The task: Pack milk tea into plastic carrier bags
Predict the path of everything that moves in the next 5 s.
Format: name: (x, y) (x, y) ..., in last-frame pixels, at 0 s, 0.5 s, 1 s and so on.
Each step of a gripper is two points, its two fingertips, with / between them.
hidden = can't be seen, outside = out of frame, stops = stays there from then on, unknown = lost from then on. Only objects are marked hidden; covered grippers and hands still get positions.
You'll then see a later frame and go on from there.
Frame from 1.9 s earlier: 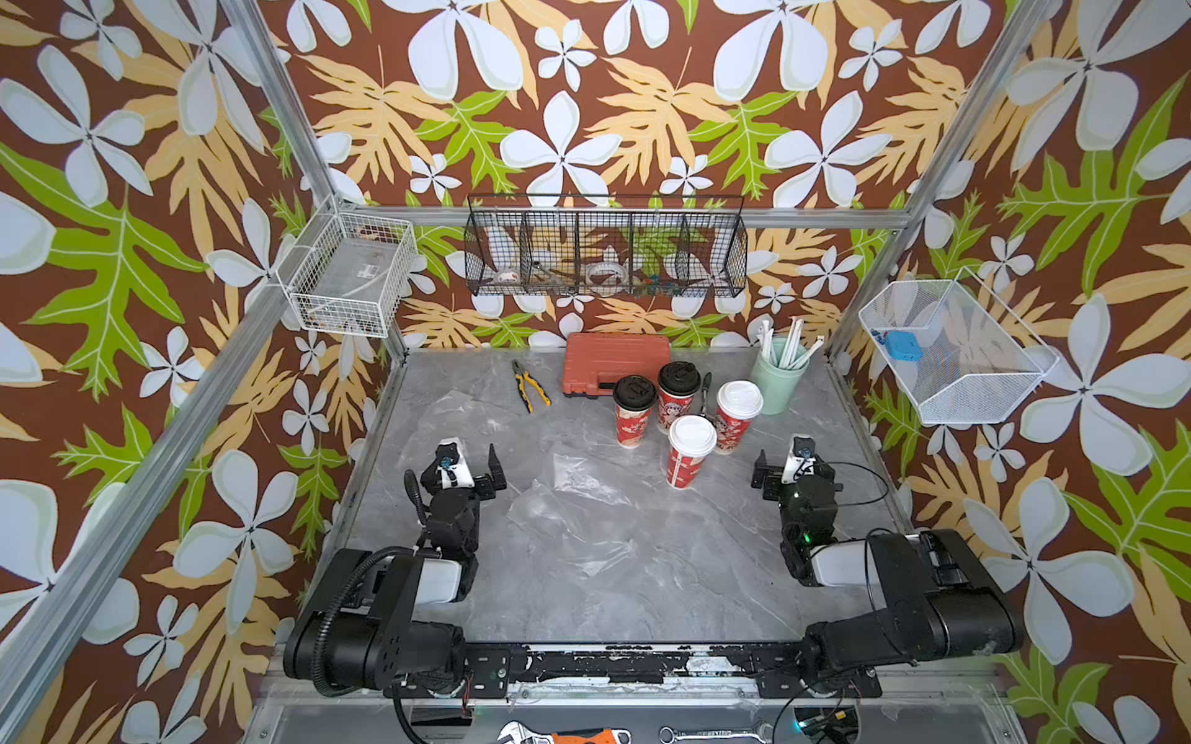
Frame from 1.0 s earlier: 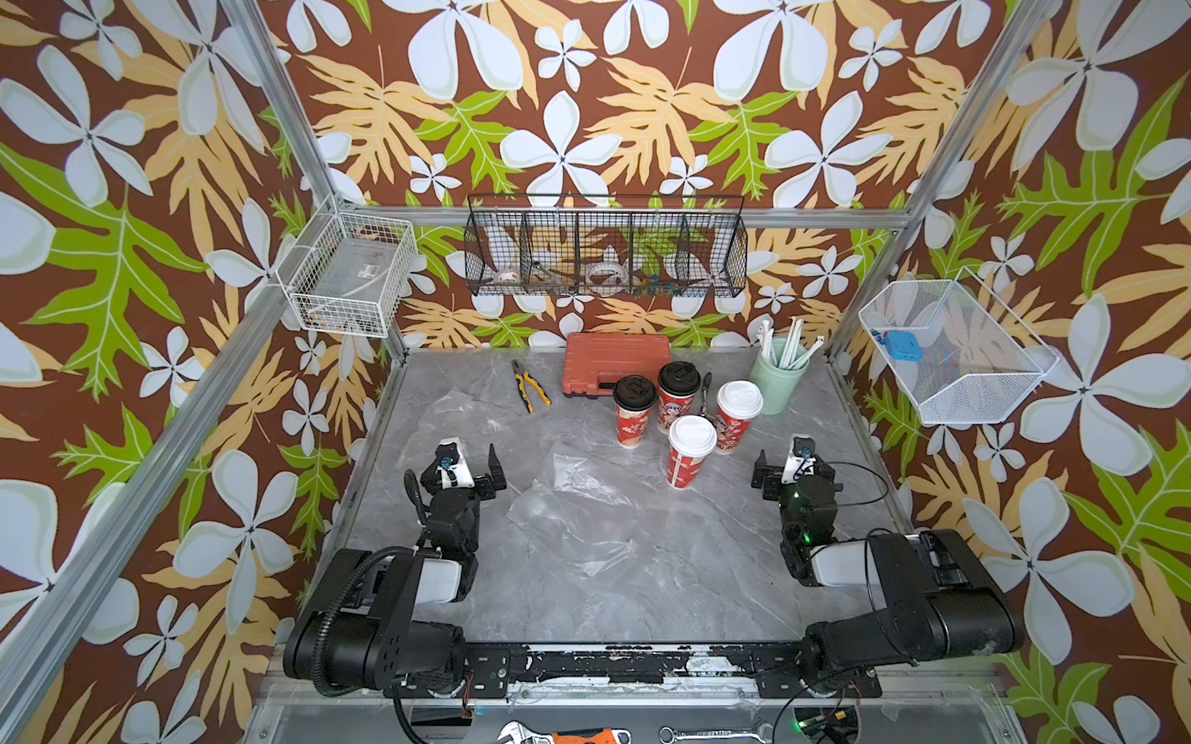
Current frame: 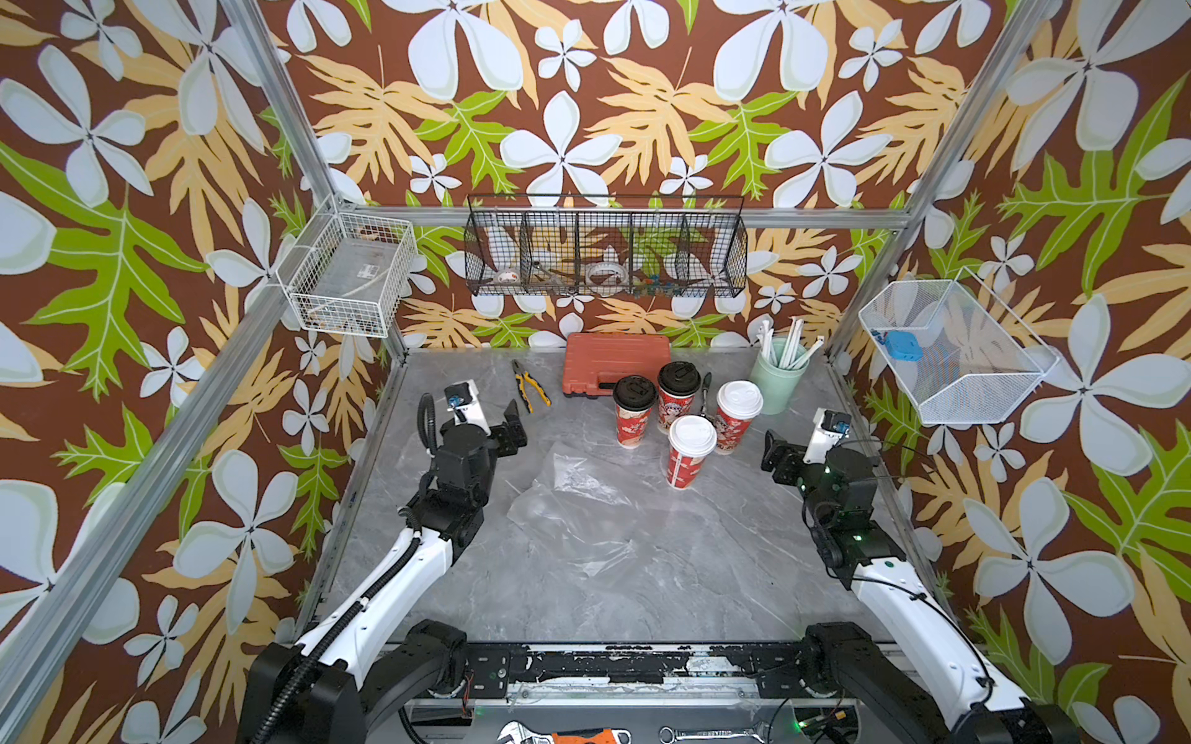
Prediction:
clear plastic carrier bag: (595, 480) (595, 480) (595, 480) (595, 480) (595, 480) (601, 506) (599, 508) (599, 502) (602, 495) (608, 485) (616, 465)
robot's left gripper: (472, 411)/(514, 403) (598, 468)/(634, 484) (635, 524)/(666, 550) (633, 537)/(658, 563) (634, 541)/(654, 563) (637, 536)/(645, 543) (631, 513)/(632, 513) (625, 496)/(625, 497) (619, 489)/(619, 489) (613, 477)/(614, 477) (611, 452)/(611, 452)
robot's right gripper: (769, 433)/(810, 441) (752, 471)/(787, 479) (752, 474)/(788, 481) (753, 473)/(789, 480) (753, 473)/(789, 480) (752, 475)/(789, 482) (725, 489)/(750, 495) (655, 523)/(676, 531) (626, 496)/(640, 505) (629, 501)/(645, 511) (636, 463)/(637, 463)

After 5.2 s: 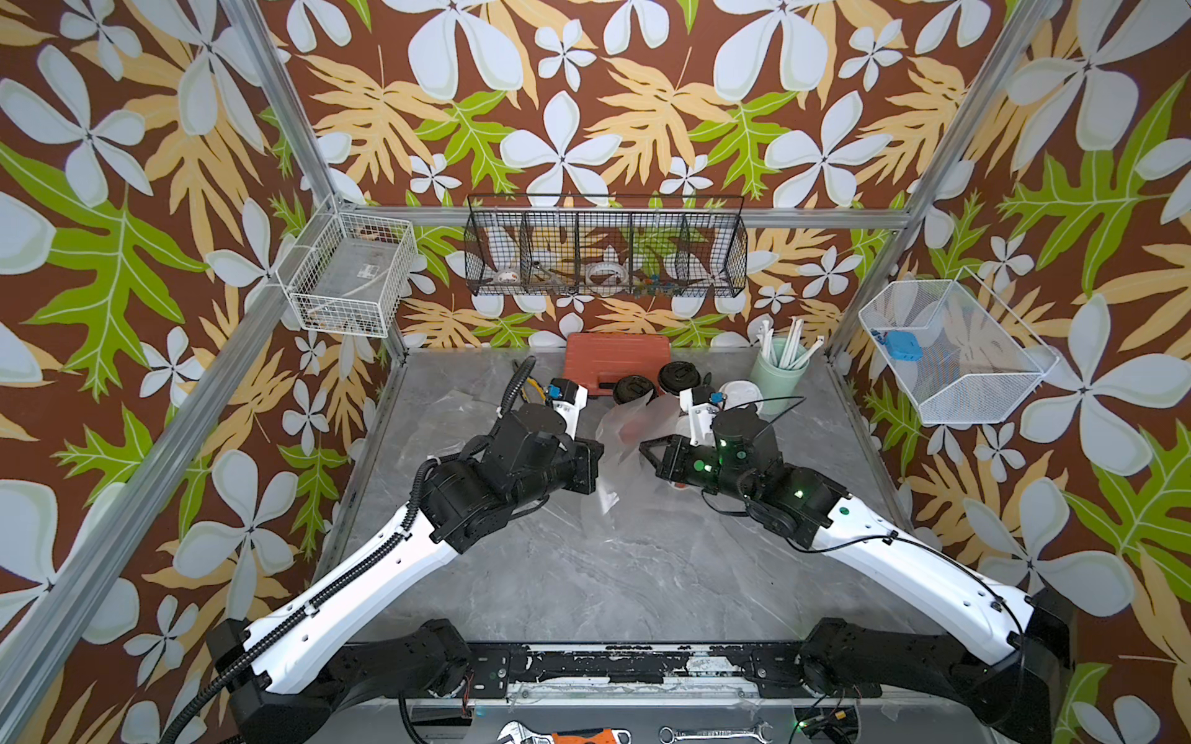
clear plastic carrier bag: (620, 454) (620, 461) (626, 446) (629, 444) (630, 446) (622, 453) (602, 454) (601, 454) (596, 456) (590, 453) (588, 448)
robot's left gripper: (601, 449)/(601, 449) (578, 465)/(599, 467) (568, 448)/(601, 451) (586, 448)/(614, 455) (590, 449)/(597, 452) (598, 451)/(599, 451) (571, 463)/(572, 463) (569, 452)/(570, 452) (563, 455)/(564, 455) (565, 450)/(566, 451) (568, 445)/(569, 446)
robot's right gripper: (640, 447)/(641, 447) (640, 469)/(641, 470) (640, 468)/(641, 468) (644, 467)/(645, 468) (647, 468)/(649, 468) (647, 468)/(648, 468) (623, 459)/(624, 459) (628, 454)/(629, 454) (627, 432)/(645, 432) (672, 420)/(712, 416) (680, 426)/(725, 421)

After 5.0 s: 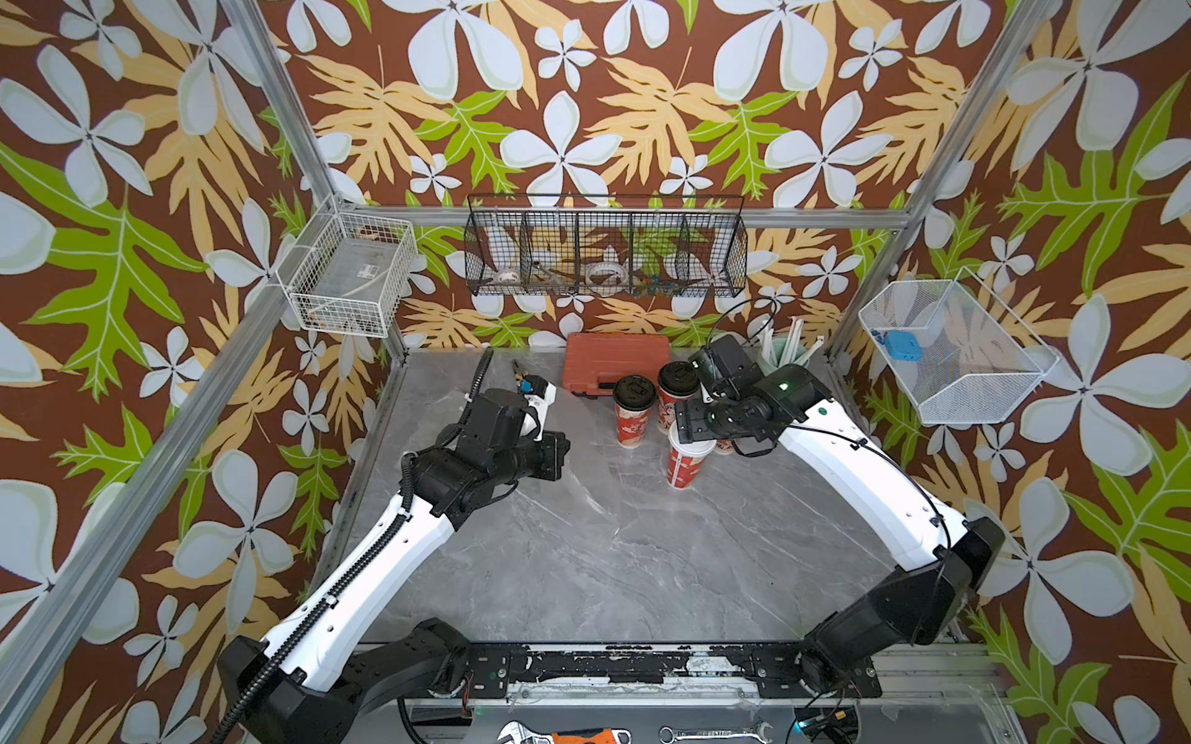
red cup with white lid: (689, 452) (689, 452) (689, 452) (689, 452) (689, 452) (689, 452) (688, 451) (690, 441) (689, 411) (678, 406) (670, 414)
robot's left gripper: (568, 445)/(569, 446) (573, 451)/(574, 451) (576, 439)/(577, 439) (581, 440)/(581, 440) (582, 442)/(583, 442) (584, 443)/(584, 443) (584, 443)/(584, 443) (582, 447)/(582, 447) (588, 443)/(588, 443) (601, 442)/(602, 442) (603, 447)/(603, 447)
robot's right gripper: (680, 426)/(725, 421) (676, 431)/(720, 428) (673, 432)/(717, 429) (674, 437)/(713, 433) (676, 432)/(715, 427) (673, 435)/(711, 431) (671, 433)/(707, 429) (676, 431)/(706, 428) (692, 392)/(723, 392) (693, 364)/(721, 366) (667, 390)/(693, 390)

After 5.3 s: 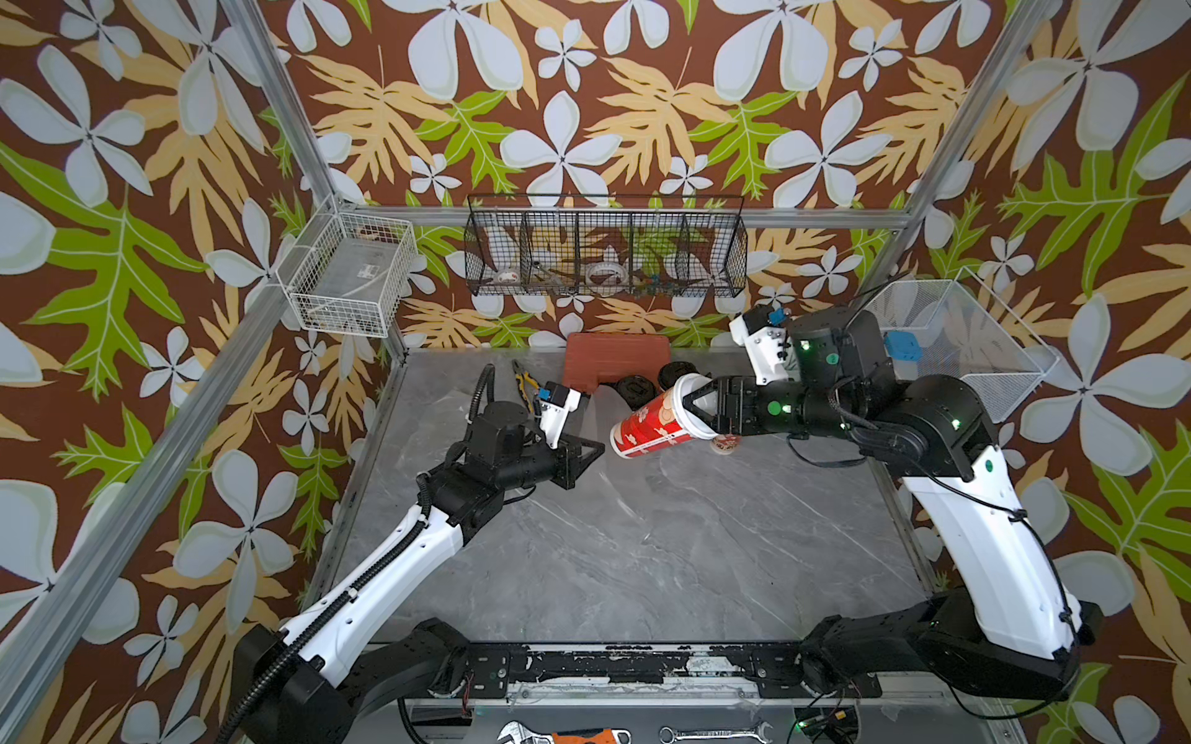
clear plastic carrier bag: (605, 448) (607, 448) (607, 450) (607, 454) (610, 465) (612, 478) (631, 489) (631, 497) (611, 500) (592, 504) (600, 487)
red cup with white lid: (664, 418) (663, 424) (631, 404) (620, 405) (612, 424) (610, 446) (629, 443) (638, 465) (610, 491) (583, 517) (589, 507)
robot's right gripper: (685, 403)/(714, 402) (678, 411)/(709, 407) (645, 387)/(675, 390) (622, 390)/(653, 391) (599, 414)/(630, 409) (591, 440)/(619, 433) (611, 435)/(640, 425) (621, 448)/(649, 439) (610, 442)/(650, 430) (617, 426)/(656, 416) (659, 391)/(700, 387)

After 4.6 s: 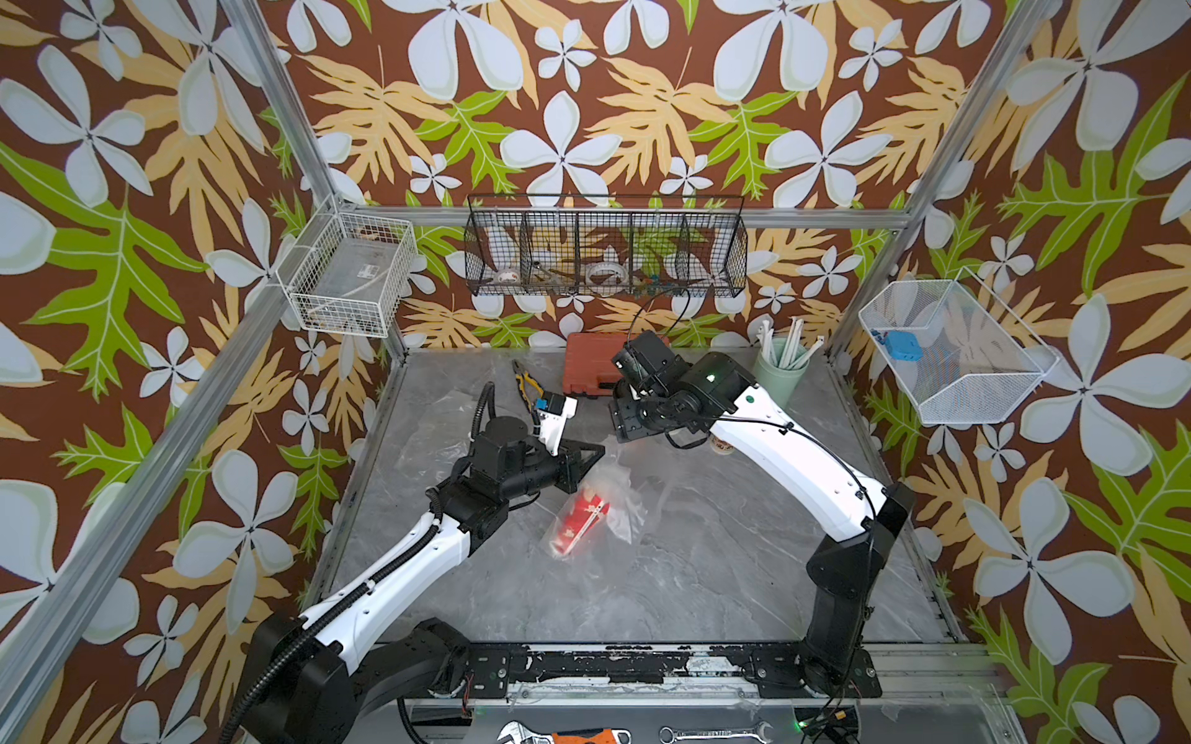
clear plastic carrier bag: (595, 508) (601, 484) (636, 476) (625, 473) (613, 469) stops
red cup with white lid: (584, 517) (590, 506) (631, 461) (622, 461) (613, 461) stops
robot's right gripper: (618, 424)/(655, 414) (669, 391)/(710, 387) (683, 396)/(724, 393) (707, 397)/(746, 396) (741, 391)/(778, 394) (725, 383)/(765, 385) (722, 392)/(759, 393) (721, 396)/(756, 397) (722, 393)/(759, 394) (723, 395)/(753, 396) (727, 374)/(758, 374)

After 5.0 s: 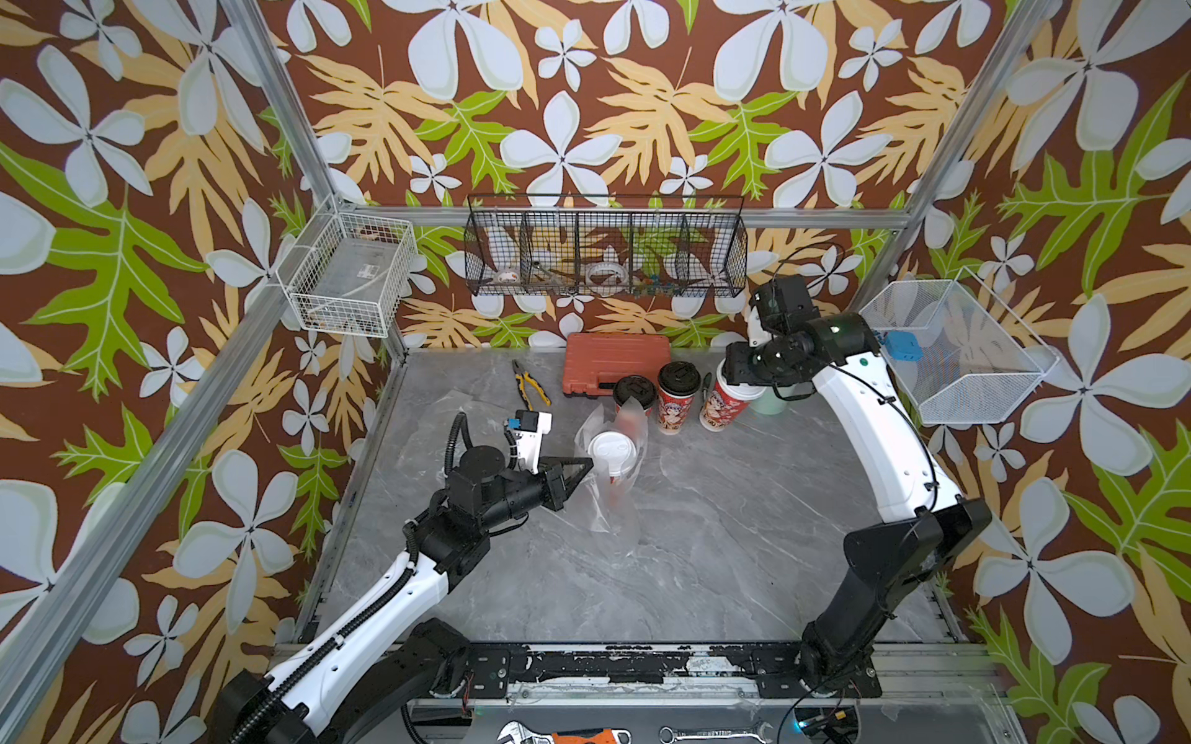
red illustrated cup with white lid: (729, 394) (690, 374) (663, 423) (638, 463) (655, 472) (635, 465) (633, 482) (631, 493) (631, 507) (629, 521) (631, 526)
robot's right gripper: (726, 372)/(757, 373) (705, 356)/(736, 357) (651, 415)/(680, 412) (650, 442)/(680, 437) (655, 452)/(687, 444) (631, 447)/(664, 437) (620, 469)/(652, 457) (611, 475)/(642, 461) (614, 491)/(644, 476) (611, 501)/(640, 488) (610, 509)/(639, 496)

